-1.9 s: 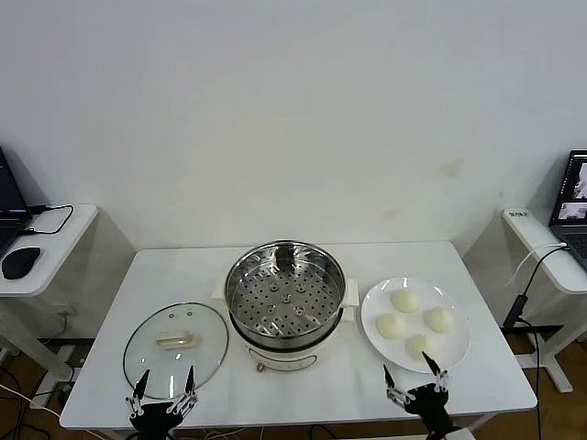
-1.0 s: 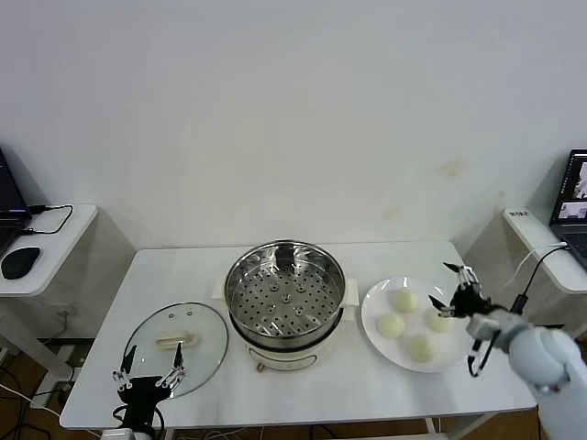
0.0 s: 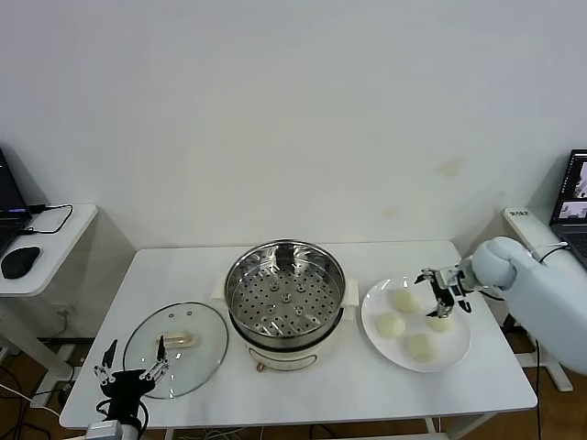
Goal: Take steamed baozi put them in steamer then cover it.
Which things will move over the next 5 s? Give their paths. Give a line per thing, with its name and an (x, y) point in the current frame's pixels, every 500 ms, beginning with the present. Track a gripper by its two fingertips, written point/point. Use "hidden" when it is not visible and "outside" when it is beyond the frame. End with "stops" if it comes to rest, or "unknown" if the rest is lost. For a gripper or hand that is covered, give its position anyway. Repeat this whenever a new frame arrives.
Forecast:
white baozi: (405, 300) (405, 300) (405, 300) (406, 299) (406, 293) (372, 269) (330, 241) (304, 249) (283, 266) stops
robot's left gripper: (116, 342)/(161, 338) (111, 338)/(157, 334) (111, 337)/(156, 333) (110, 337)/(156, 333) (113, 331)/(159, 328) (118, 328)/(163, 326) (110, 324)/(157, 322) (105, 321)/(153, 319) (105, 319)/(153, 317) stops
robot's right gripper: (413, 286)/(423, 316) (407, 287)/(417, 316) (404, 289)/(413, 315) (405, 293)/(411, 314) (404, 281)/(411, 301) (382, 233)/(389, 255) (311, 228)/(325, 250) (276, 253)/(295, 268) (275, 262)/(297, 272) (272, 253)/(301, 270) (323, 239)/(344, 267)

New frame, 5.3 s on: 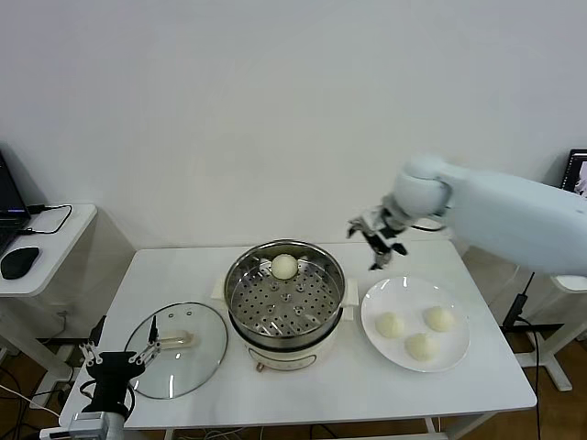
white baozi: (391, 324) (391, 324) (391, 324) (391, 324) (389, 324) (394, 316) (392, 278) (333, 254) (289, 269) (252, 291) (250, 293)
robot's right gripper: (374, 248)/(390, 280) (396, 285)/(409, 317) (389, 306)/(401, 337) (388, 313)/(399, 343) (387, 315)/(395, 340) (394, 306)/(401, 327) (387, 259)/(392, 282) (320, 241)/(323, 266) (269, 271)/(272, 296) (252, 282)/(254, 306) (266, 267)/(271, 299)

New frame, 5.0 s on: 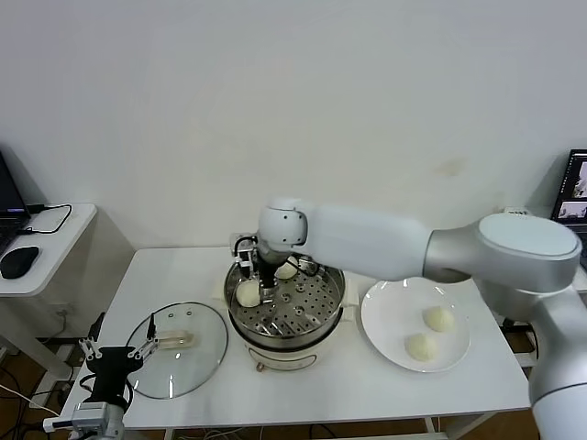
white baozi: (421, 346) (421, 346) (421, 346) (421, 346) (421, 346) (420, 345) (418, 343) (383, 317) (349, 291) (314, 265) (288, 299)
robot's left gripper: (103, 314)/(151, 315) (109, 313)/(157, 314) (116, 316)/(164, 318) (112, 320)/(160, 321) (112, 320)/(160, 322) (111, 321)/(159, 322) (111, 321)/(158, 322) (113, 317)/(160, 319) (112, 316)/(160, 317) (102, 316)/(150, 316) (97, 316)/(146, 314)
robot's right gripper: (266, 267)/(271, 299) (345, 253)/(358, 285) (413, 286)/(428, 319) (423, 316)/(437, 350) (422, 329)/(435, 362) (415, 333)/(427, 362) (415, 336)/(421, 353) (421, 308)/(427, 327) (381, 249)/(388, 269) (300, 266)/(312, 285) (273, 300)/(292, 314)

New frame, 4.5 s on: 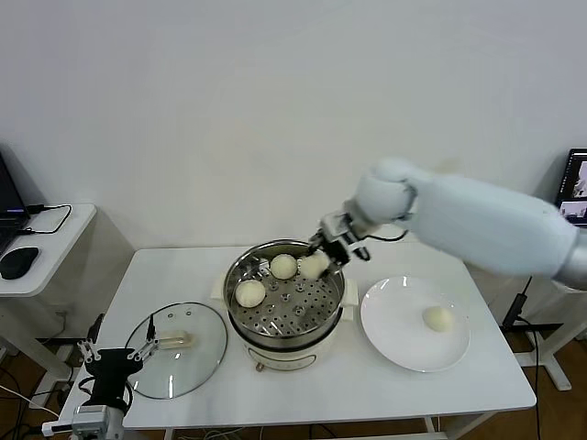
white baozi: (314, 265) (288, 299) (283, 311) (283, 316) stops
white baozi: (439, 319) (439, 319) (439, 319) (439, 319) (439, 319) (439, 319) (439, 319) (439, 319) (437, 313) (430, 291) (424, 269)
robot's right gripper: (300, 266)/(312, 285) (273, 300)/(292, 314) (272, 311)/(298, 324) (283, 284)/(315, 305) (362, 249)/(380, 281) (427, 275)/(439, 308) (439, 295)/(449, 327) (436, 303)/(444, 333) (438, 308)/(443, 330) (440, 303)/(444, 321) (419, 258)/(422, 278)

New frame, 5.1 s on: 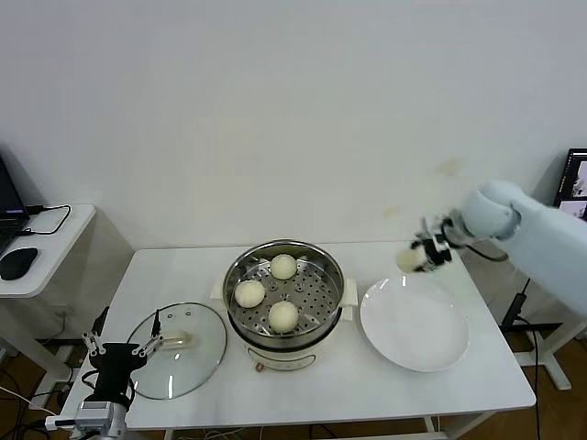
white baozi: (410, 259) (333, 251) (310, 278) (311, 283) stops
robot's left gripper: (108, 309)/(156, 311) (106, 311)/(155, 312) (106, 311)/(155, 312) (108, 311)/(156, 312) (110, 312)/(157, 314) (114, 317)/(161, 319) (104, 314)/(146, 324) (129, 331)/(151, 351) (156, 332)/(169, 353) (162, 310)/(174, 331) (164, 308)/(174, 327)
robot's right gripper: (406, 248)/(409, 269) (334, 245)/(336, 267) (315, 271)/(316, 291) (315, 266)/(316, 298) (322, 250)/(317, 284) (340, 235)/(319, 266) (433, 262)/(397, 274) (506, 312)/(465, 313) (519, 333)/(476, 331) (522, 344)/(478, 341) (517, 346)/(474, 344)

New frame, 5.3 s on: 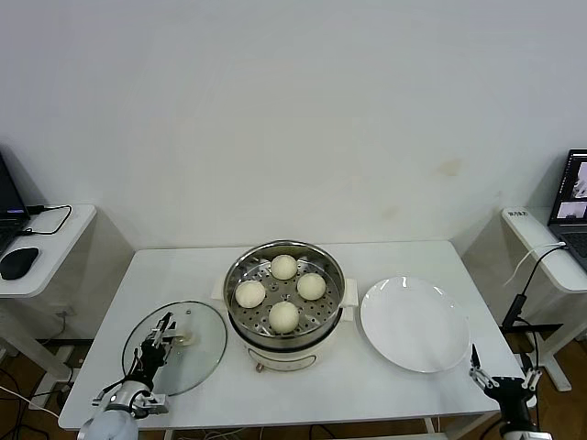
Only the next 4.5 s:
glass lid with cream handle: (174, 348) (166, 343) (136, 330) (169, 306) (226, 291) (267, 283) (286, 286) stops
robot's left gripper: (168, 312)/(174, 324) (167, 314)/(168, 316) (134, 297)/(135, 299) (156, 266)/(158, 268) (221, 254)/(221, 256) (265, 245)/(265, 247) (285, 249)/(285, 252) (283, 253)/(284, 255) (282, 251)/(283, 259) (268, 251)/(278, 276)
robot's right gripper: (518, 346)/(474, 344) (516, 345)/(473, 344) (503, 343)/(460, 345) (488, 340)/(446, 345) (472, 344)/(432, 351) (462, 345)/(424, 353) (460, 346)/(422, 353) stops

